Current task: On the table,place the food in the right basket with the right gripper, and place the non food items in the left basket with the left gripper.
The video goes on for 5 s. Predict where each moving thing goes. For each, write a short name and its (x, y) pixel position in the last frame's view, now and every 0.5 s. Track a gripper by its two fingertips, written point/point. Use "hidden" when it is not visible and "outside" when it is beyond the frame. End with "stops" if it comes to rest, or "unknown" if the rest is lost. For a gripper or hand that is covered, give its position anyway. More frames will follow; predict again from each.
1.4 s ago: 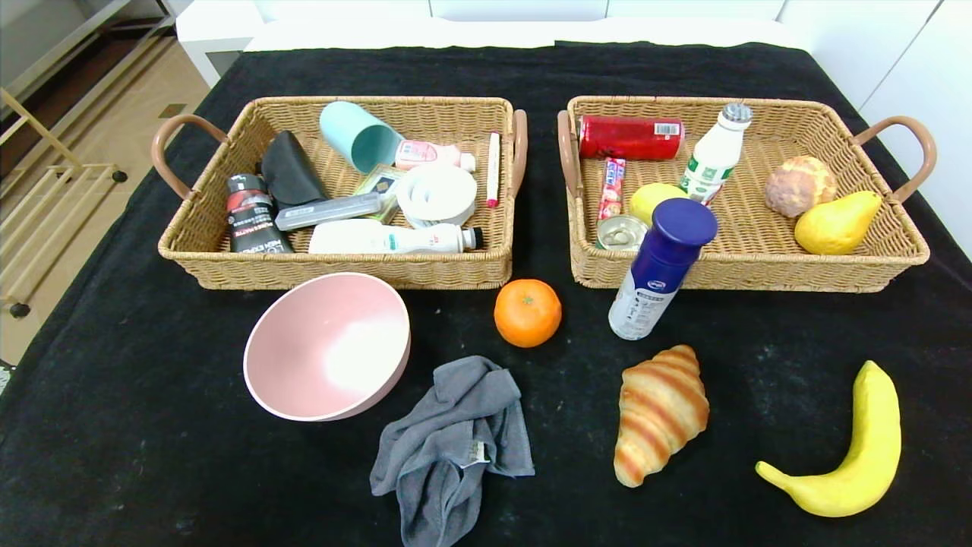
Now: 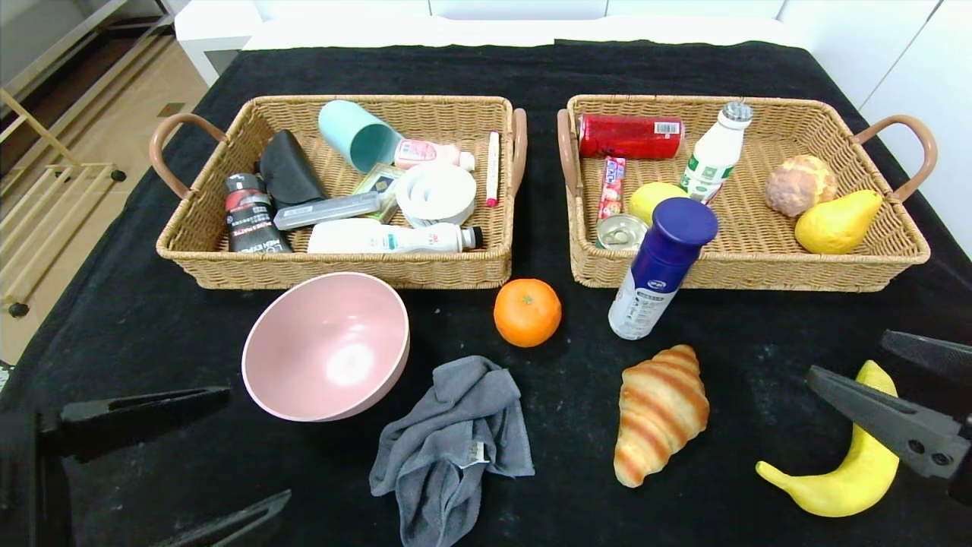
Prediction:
robot's left gripper: (229, 394)/(283, 498) (254, 354)/(315, 446) (271, 335)/(335, 419) (272, 341)/(337, 426) (267, 337)/(331, 423) (259, 334)/(323, 422) (253, 334)/(317, 424) (249, 334)/(313, 426) (245, 333)/(309, 427) stops
robot's right gripper: (815, 374)/(887, 340) (817, 365)/(895, 336) (817, 376)/(896, 346) (831, 373)/(920, 355) (901, 370)/outside (869, 374)/outside (842, 393)/(938, 447) (828, 422)/(925, 476) (815, 431)/(910, 483) (830, 444)/(885, 474) (839, 451)/(873, 470)

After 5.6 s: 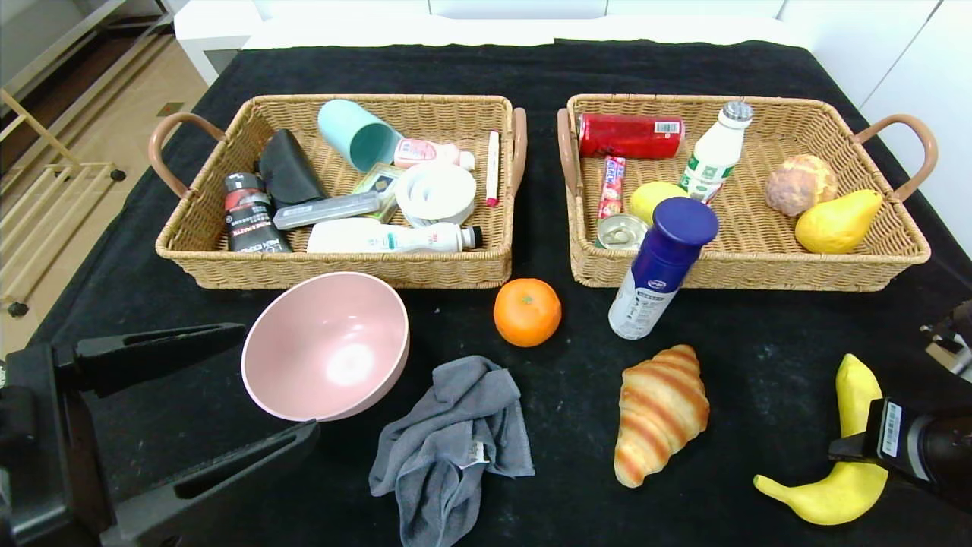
yellow banana: (844, 459) (873, 410) (896, 296) (866, 204) (827, 168) (761, 205) (740, 218) stops
robot's right gripper: (842, 450)/(875, 468) (871, 398)/(905, 415) (882, 284)/(915, 301) (852, 194)/(882, 209) (810, 171)/(837, 184) (791, 170)/(832, 190) (782, 179)/(845, 207) (797, 278)/(877, 284) (799, 372)/(872, 341) (739, 392)/(810, 345) (673, 369)/(750, 326)

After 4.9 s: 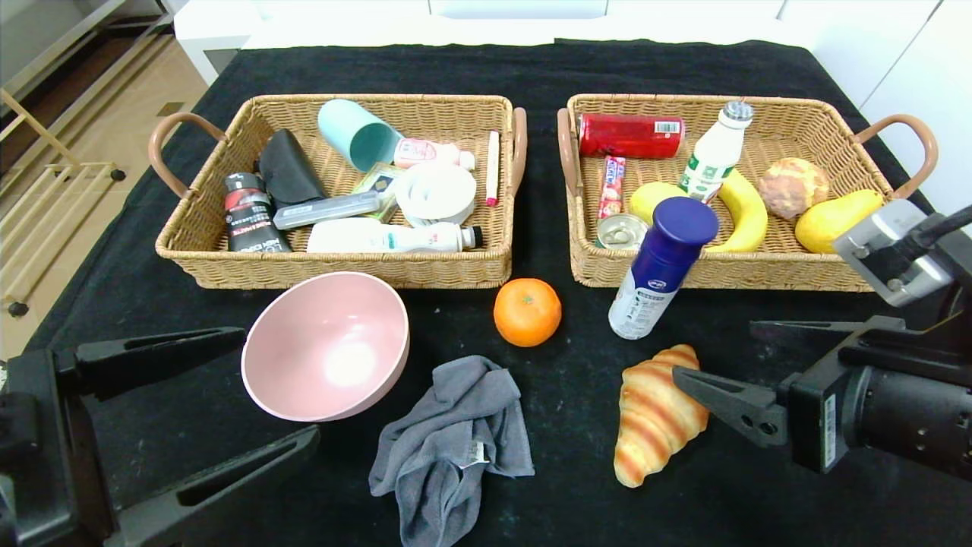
blue and white bottle: (661, 267) (661, 267) (661, 267) (661, 267) (661, 267) (663, 266) (667, 264) (669, 263) (699, 241) (727, 155) (688, 112)
robot's right gripper: (679, 375)/(754, 330) (648, 330)/(731, 296) (630, 288)/(716, 263) (620, 268)/(706, 249) (614, 255)/(700, 241) (627, 255)/(679, 246) (633, 256)/(672, 249) (632, 257)/(672, 250) (655, 235)/(699, 227) (672, 146)/(720, 142) (642, 101)/(688, 101)

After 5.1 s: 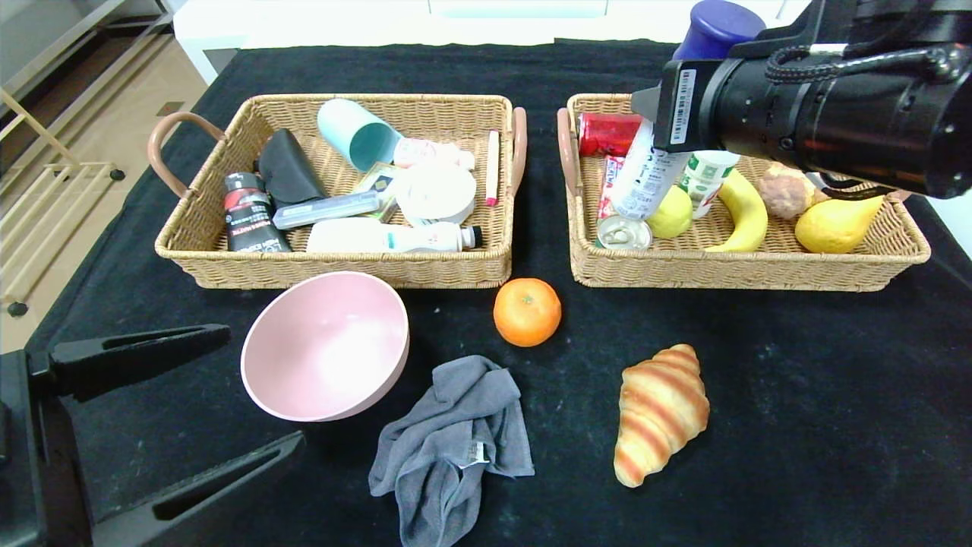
blue and white bottle: (682, 106) (649, 134) (639, 144) (634, 143) (630, 145) (626, 148) stops
robot's left gripper: (228, 336)/(291, 444) (228, 336)/(291, 444) (227, 337)/(291, 445) (228, 339)/(292, 447) (230, 340)/(293, 449) (236, 346)/(299, 455) stops
robot's right gripper: (638, 99)/(684, 99) (617, 125)/(657, 125) (608, 135)/(649, 134) (598, 140)/(664, 138) (606, 164)/(685, 159) (638, 217)/(724, 206) (683, 272)/(778, 256) (721, 310)/(830, 310) (664, 333)/(770, 352) (638, 357)/(740, 382) (627, 370)/(726, 395)

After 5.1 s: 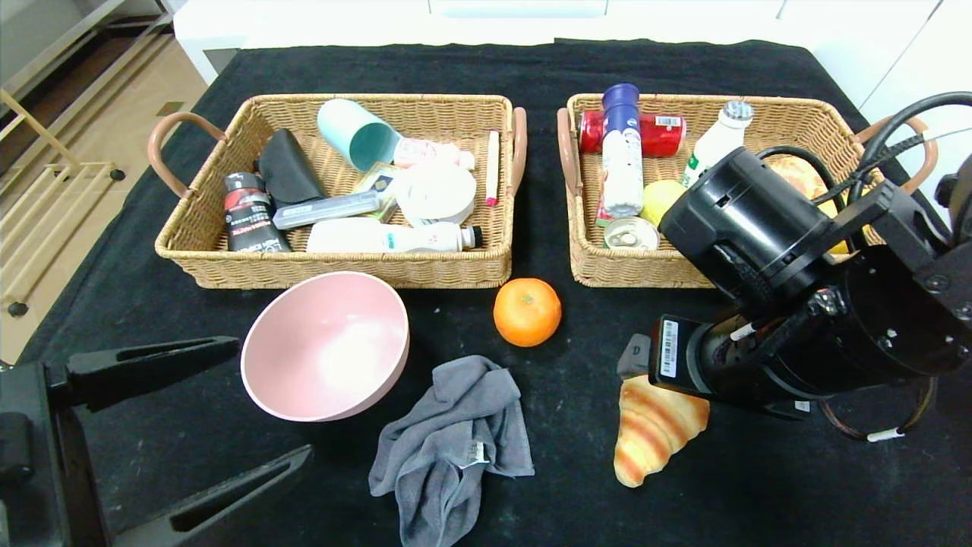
croissant: (659, 413) (659, 413) (660, 414) (660, 415) (661, 415) (661, 415) (670, 406) (706, 374) (742, 342) (769, 283) (794, 220)
robot's right gripper: (626, 371)/(725, 397) (624, 381)/(721, 406) (625, 390)/(721, 414) (623, 394)/(718, 417) (642, 400)/(695, 412) (647, 399)/(692, 410) (648, 400)/(692, 411) (665, 379)/(712, 388) (722, 327)/(772, 331) (770, 244)/(819, 249) (785, 198)/(831, 205)

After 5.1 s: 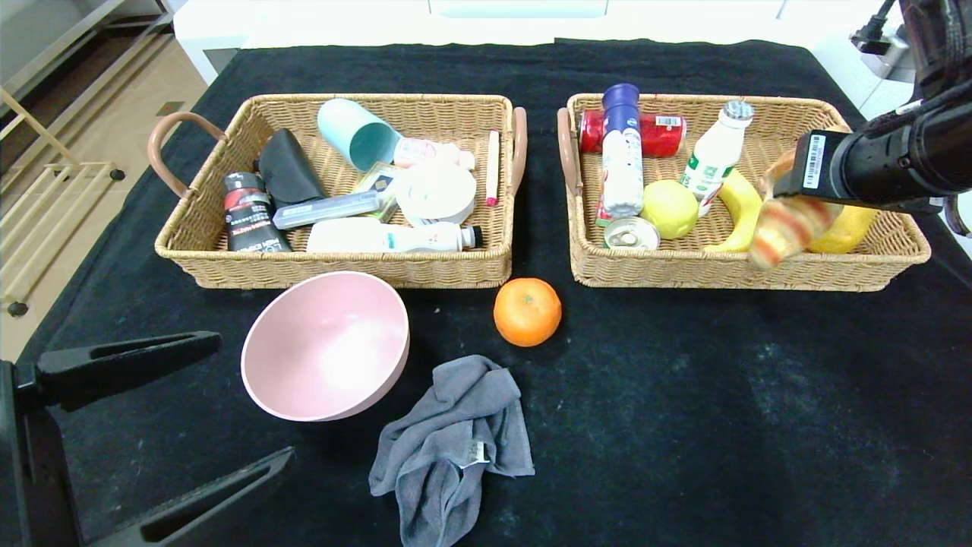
croissant: (800, 204) (793, 174) (782, 168) (778, 172) (778, 186) (779, 198) hidden hidden hidden (788, 210) (788, 210)
robot's right gripper: (782, 188)/(828, 194) (780, 164)/(825, 171) (764, 156)/(809, 164) (747, 158)/(821, 171) (742, 158)/(826, 172) (733, 176)/(824, 189) (674, 215)/(774, 224) (568, 247)/(672, 250) (506, 288)/(606, 283) (486, 300)/(579, 296) (490, 299)/(577, 297)

